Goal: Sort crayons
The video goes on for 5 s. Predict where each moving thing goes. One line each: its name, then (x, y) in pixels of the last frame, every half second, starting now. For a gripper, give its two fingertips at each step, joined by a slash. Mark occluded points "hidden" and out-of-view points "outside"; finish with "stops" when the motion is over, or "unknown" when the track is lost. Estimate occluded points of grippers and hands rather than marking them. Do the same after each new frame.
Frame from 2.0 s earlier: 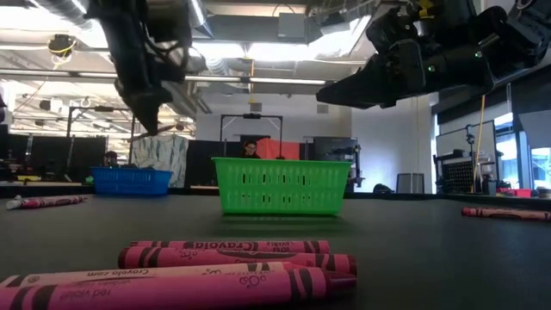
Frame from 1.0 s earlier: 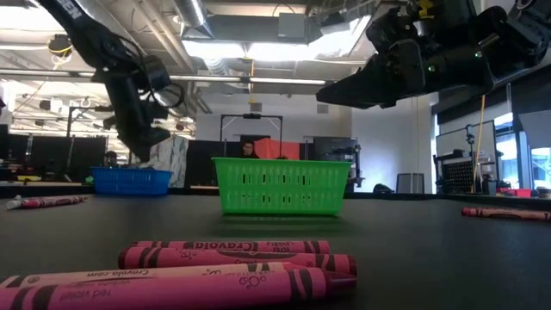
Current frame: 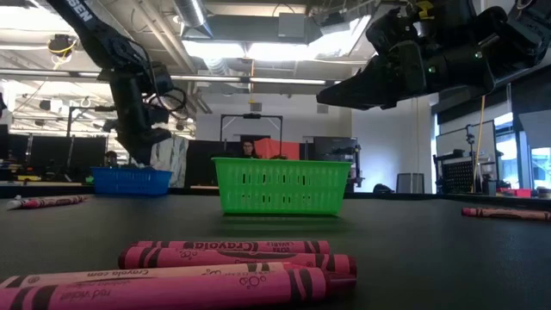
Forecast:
peach crayon: (59, 200) (59, 200) (59, 200) (58, 200) (54, 200) (54, 200) (65, 199) (65, 199) (65, 199) (87, 183) (113, 164)
left gripper: (149, 166)/(139, 164) (143, 165)/(137, 163) (111, 180)/(110, 178) (76, 195)/(81, 192) (72, 201)/(79, 199) (76, 199)/(82, 197) (88, 190)/(92, 187) (61, 186)/(67, 183) (39, 198)/(46, 195) (62, 186)/(66, 184) (95, 169)/(96, 166)

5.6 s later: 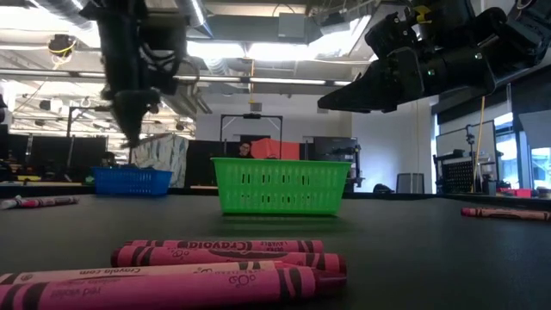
peach crayon: (145, 140) (155, 143) (148, 154) hidden hidden hidden hidden hidden hidden hidden hidden
pink crayon: (47, 202) (47, 202) (47, 202) (47, 202) (47, 202) (47, 202) (47, 202) (50, 202) (54, 202) (65, 197) (105, 179)
white crayon: (28, 203) (28, 203) (28, 203) (28, 203) (28, 203) (28, 203) (28, 203) (21, 203) (10, 202) hidden (4, 201)
left gripper: (134, 147)/(132, 144) (149, 150)/(146, 148) (143, 160)/(139, 158) (148, 158)/(142, 155) (154, 154)/(149, 151) (125, 165)/(125, 162) (77, 182)/(86, 179) (61, 202)/(69, 199) (67, 208)/(72, 204) (78, 202)/(82, 199) (115, 182)/(117, 179)

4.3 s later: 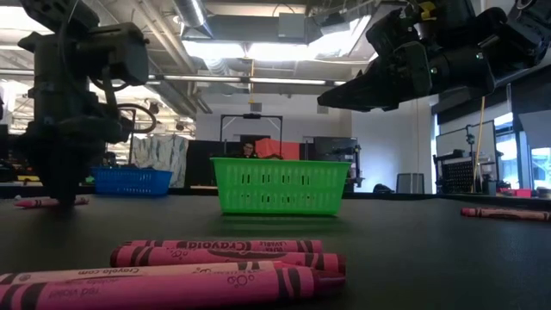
pink crayon: (52, 202) (86, 190) (141, 152) (159, 140) hidden hidden hidden hidden hidden hidden hidden
white crayon: hidden (4, 201) (4, 201) (4, 201) (4, 201) (4, 201) (4, 201) (4, 201) (4, 201) (5, 201) (21, 194)
left gripper: (65, 208)/(70, 204) (97, 194)/(101, 190) (149, 154)/(148, 151) (163, 143)/(159, 140) (150, 153)/(146, 151) (145, 152)/(141, 149) (134, 148)/(133, 144) (65, 177)/(72, 173) (17, 187)/(28, 184) (8, 199)/(16, 194) (16, 200)/(21, 195)

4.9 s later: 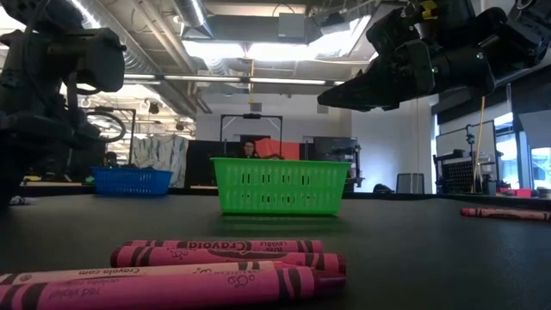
white crayon: (6, 201) (81, 166) (149, 138) (194, 139) (239, 139) (266, 139) hidden hidden hidden hidden hidden
left gripper: (0, 208)/(6, 202) (80, 170)/(81, 165) (153, 139)/(150, 135) (198, 139)/(195, 136) (243, 138)/(239, 136) (275, 139)/(268, 138) (278, 127)/(268, 127) (258, 109)/(250, 111) (242, 110)/(235, 112) stops
right gripper: (318, 99)/(321, 102) (318, 99)/(321, 102) (318, 99)/(321, 102) (317, 99)/(321, 101) (317, 98)/(320, 101) (316, 97)/(320, 99) (318, 100)/(321, 103) (358, 125)/(361, 125) (451, 163)/(449, 161) (487, 196)/(480, 193) (492, 209)/(486, 206)

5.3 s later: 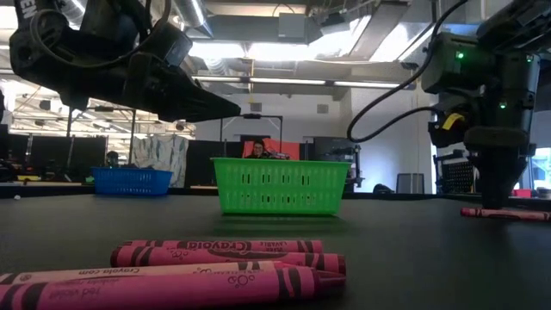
red crayon: (522, 212) (508, 201) (364, 132) (301, 123) (291, 156) (285, 175) hidden hidden hidden hidden hidden
right gripper: (493, 214)/(488, 211) (472, 200)/(467, 197) (342, 116)/(343, 114) (285, 102)/(289, 101) (277, 135)/(282, 134) (299, 153)/(304, 152) (367, 151)/(371, 148) (463, 168)/(463, 165) (539, 205)/(531, 202) (546, 216)/(538, 213) (518, 202)/(513, 199)

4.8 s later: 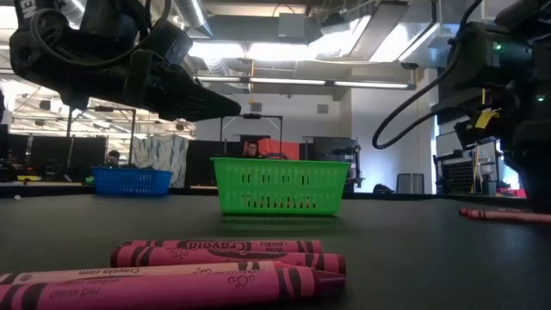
gray crayon: (536, 214) (478, 179) (360, 115) (310, 116) (297, 141) hidden hidden hidden hidden hidden hidden
right gripper: (547, 216)/(540, 214) (476, 181)/(473, 177) (356, 116)/(359, 114) (306, 115)/(310, 113) (293, 139)/(298, 138) (320, 146)/(324, 145) (355, 149)/(359, 147) (390, 152)/(393, 149) (452, 181)/(450, 178) (495, 208)/(489, 205) (488, 211)/(483, 208)

